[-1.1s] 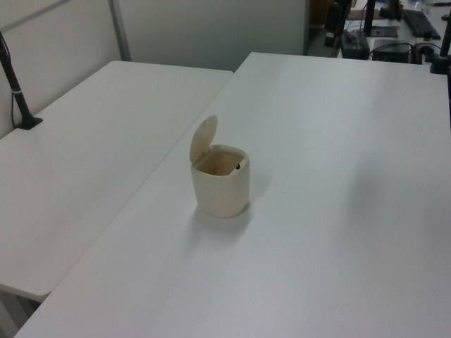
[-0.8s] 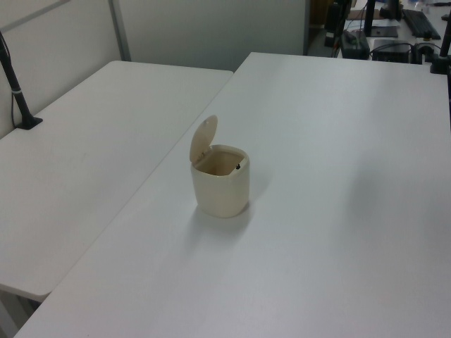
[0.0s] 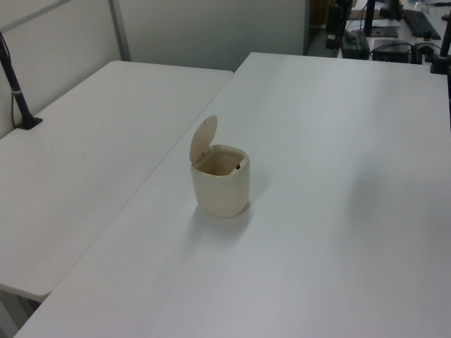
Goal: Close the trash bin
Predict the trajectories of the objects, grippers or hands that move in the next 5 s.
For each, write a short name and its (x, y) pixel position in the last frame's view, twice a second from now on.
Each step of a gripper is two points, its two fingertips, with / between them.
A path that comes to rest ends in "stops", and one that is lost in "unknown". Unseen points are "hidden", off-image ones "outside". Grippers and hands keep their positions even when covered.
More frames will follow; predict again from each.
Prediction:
cream trash bin lid: (204, 139) (204, 139) (204, 139) (204, 139) (204, 139) (204, 139) (204, 139) (208, 142) (213, 150) (218, 156) (220, 159)
gripper: (339, 37)/(330, 49) (310, 50)/(303, 63) (277, 69)/(262, 76) (231, 84)/(231, 84) (211, 94)/(211, 94) (203, 109)/(202, 108) (203, 119)/(202, 119) (204, 131)/(204, 131) (213, 145)/(213, 144) (227, 152)/(226, 152) (231, 161)/(231, 161)

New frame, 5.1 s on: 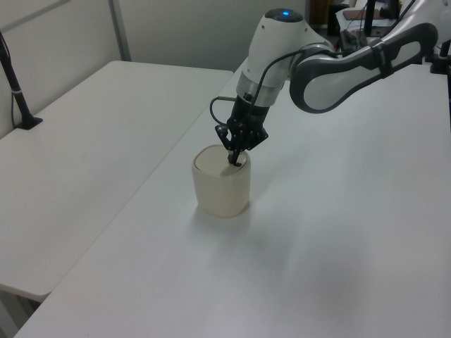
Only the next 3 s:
gripper: (231, 161)/(231, 161) (236, 159)/(235, 159) (274, 96)/(274, 96) (320, 53)/(319, 53) (339, 42)/(334, 45) (342, 33)/(334, 44) (341, 33)/(333, 45)

